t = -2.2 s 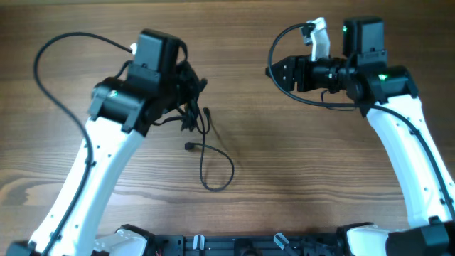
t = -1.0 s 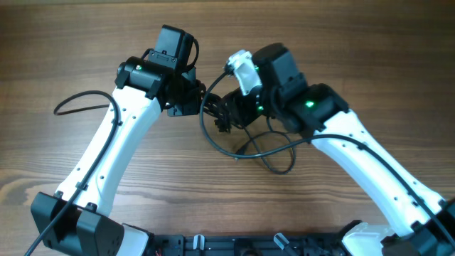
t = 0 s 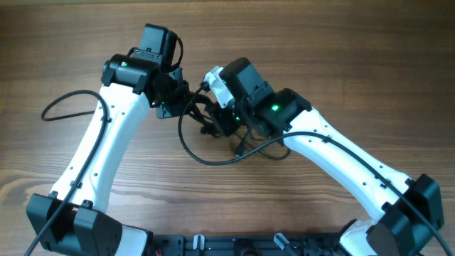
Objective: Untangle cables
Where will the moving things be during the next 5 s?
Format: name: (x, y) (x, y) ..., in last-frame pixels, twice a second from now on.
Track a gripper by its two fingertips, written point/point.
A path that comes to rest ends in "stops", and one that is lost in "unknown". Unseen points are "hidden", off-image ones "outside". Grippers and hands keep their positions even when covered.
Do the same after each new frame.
short black cable: (242, 134) (232, 154) (240, 105) (250, 100) (252, 87) (237, 97) (221, 107) (220, 113) (220, 115) (214, 122) (211, 131)
long coiled black cable: (212, 117) (210, 133) (238, 94) (255, 91) (262, 82) (240, 85) (219, 87) (215, 92) (212, 97) (204, 98) (206, 89)
robot's left gripper: (186, 100)/(186, 100) (173, 109)/(173, 109) (181, 93)/(181, 93) (208, 80)/(208, 80) (211, 75)/(211, 74) (196, 69)/(196, 69) (196, 62)/(196, 62) (195, 67)/(196, 66) (195, 67)/(196, 66) (189, 68)/(191, 65) (151, 97)/(173, 68)
robot's right gripper: (213, 114)/(214, 113) (216, 144)/(217, 143) (257, 86)/(259, 86) (273, 78)/(275, 77) (291, 71)/(293, 71) (240, 90)/(263, 75) (239, 88)/(258, 79) (232, 98)/(248, 81) (220, 111)/(226, 90) (218, 106)/(218, 105) (216, 101)/(216, 101)

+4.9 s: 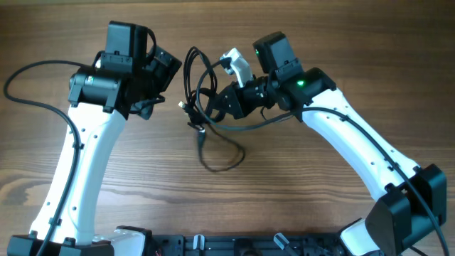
short black cable: (210, 132) (215, 129) (215, 131) (219, 131) (226, 130) (233, 128) (229, 132) (199, 117) (205, 107) (235, 110) (242, 110)
long coiled black cable: (200, 91) (219, 82) (220, 82) (224, 79) (231, 74) (237, 69) (240, 78) (238, 94) (245, 87) (286, 100) (296, 105)
robot's left gripper: (152, 99)/(173, 65) (171, 94)/(192, 83) (186, 93)/(205, 92) (200, 91)/(219, 96) (216, 91)/(231, 97) (238, 89)/(238, 89) (230, 88)/(231, 88) (189, 74)/(189, 74) (181, 77)/(181, 77) (170, 81)/(192, 80) (204, 80)/(224, 82)
robot's right gripper: (213, 104)/(213, 104) (225, 92)/(225, 92) (224, 94)/(224, 94) (224, 91)/(224, 91) (229, 87)/(230, 87) (233, 84)/(233, 84) (243, 85)/(243, 85) (257, 90)/(258, 90) (283, 84)/(283, 84) (279, 91)/(299, 86) (309, 46)/(342, 50)

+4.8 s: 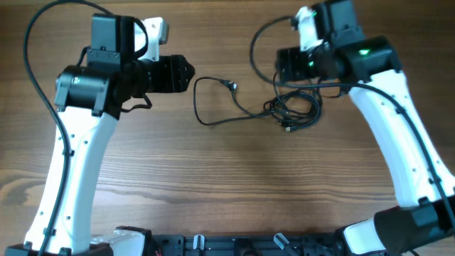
short black cable: (242, 110) (242, 110) (242, 110) (242, 110) (242, 110) (242, 109) (254, 83) (248, 89) (228, 95) (214, 90) (202, 87)
long coiled black cable: (296, 105) (296, 105) (297, 105) (299, 102) (299, 102) (299, 102) (283, 78) (275, 85) (262, 95) (244, 90) (235, 76)
robot's left gripper: (170, 71)/(194, 71) (241, 95)/(262, 92) (265, 106)/(285, 94) (279, 117)/(293, 108) (264, 97)/(280, 96) (272, 105)/(277, 105) (252, 74)/(252, 74) (245, 69)/(245, 69) (234, 74)/(234, 74) (216, 70)/(216, 70) (163, 70)/(163, 70)
robot's right gripper: (278, 64)/(308, 59) (323, 43)/(356, 51) (323, 41)/(356, 49) (323, 43)/(357, 50) (322, 49)/(355, 56) (322, 49)/(355, 56) (315, 51)/(345, 58) (290, 53)/(310, 51) (270, 76)/(290, 59) (263, 78)/(264, 77) (281, 28)/(281, 28)

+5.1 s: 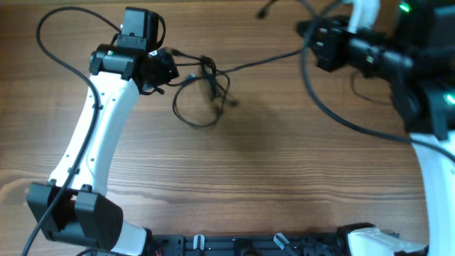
short black cable: (199, 87) (200, 91) (203, 89) (203, 89) (203, 87) (211, 86) (188, 94) (153, 90) (117, 86) (77, 93) (111, 88)
long coiled black cable: (233, 73) (234, 85) (231, 100) (232, 92) (234, 85) (278, 70) (332, 73) (352, 75) (372, 76) (390, 76) (314, 58)
robot's left gripper: (163, 73)/(163, 72) (169, 69)/(169, 69) (185, 45)/(185, 45) (186, 44)/(186, 44) (186, 46)/(186, 46) (169, 60)/(170, 60) (101, 64)/(102, 64) (48, 69)/(48, 69) (15, 64)/(15, 63) outside (72, 36)/(72, 36)
robot's right gripper: (304, 28)/(304, 28) (335, 75)/(336, 76) (278, 58)/(298, 57) (225, 78)/(245, 82) (221, 84)/(222, 85) (274, 55)/(275, 56) (344, 48)/(346, 49) (363, 50)/(365, 51) (408, 52)/(410, 54) (450, 65)/(452, 66) (332, 40)/(333, 40)

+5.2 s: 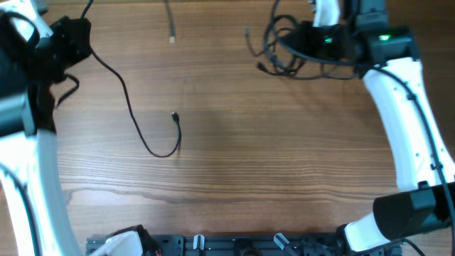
short black cable: (124, 85) (142, 80) (150, 69) (154, 55) (167, 55) (246, 52) (373, 50) (423, 68) (425, 100) (405, 82) (405, 82)
long coiled black cable: (284, 51) (241, 80) (230, 103) stops
robot's left gripper: (87, 23)/(87, 23) (106, 36)/(106, 36) (115, 32)/(115, 32) (118, 33)/(118, 33) (126, 38)/(124, 31) (101, 72)/(110, 45) (112, 68)/(130, 50) (155, 67)/(176, 56) (159, 66)/(180, 55) (159, 66)/(180, 55) (178, 79)/(197, 74)
robot's right gripper: (281, 41)/(283, 41) (237, 59)/(265, 63) (218, 78)/(230, 61) (171, 89)/(177, 72) (174, 73)/(175, 73) (239, 21)/(239, 21) outside outside outside (442, 37)/outside (367, 29)/(393, 45)

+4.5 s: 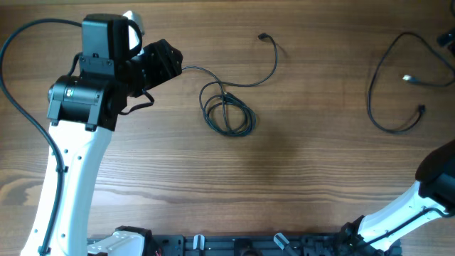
long coiled black cable: (230, 103) (230, 103) (230, 103) (230, 103) (228, 94) (225, 81) (212, 80) (198, 78) (207, 70) (229, 67) (251, 63)
robot's left gripper: (159, 66)/(180, 55) (176, 78)/(196, 71) (190, 95)/(205, 92) (196, 94)/(207, 92) (204, 96)/(204, 96) (202, 31)/(202, 31) (174, 18)/(174, 18) (167, 24)/(167, 24) (167, 26)/(167, 26) (157, 26)/(157, 26) (96, 2)/(96, 2)
robot's right gripper: (442, 36)/outside (376, 28)/(401, 46) (322, 38)/(353, 46) (321, 41)/(352, 50) (320, 42)/(351, 50) (294, 47)/(323, 51) (250, 59)/(274, 53) (216, 63)/(231, 68) (200, 68)/(213, 75) (233, 75)/(233, 75) (292, 57)/(292, 57)

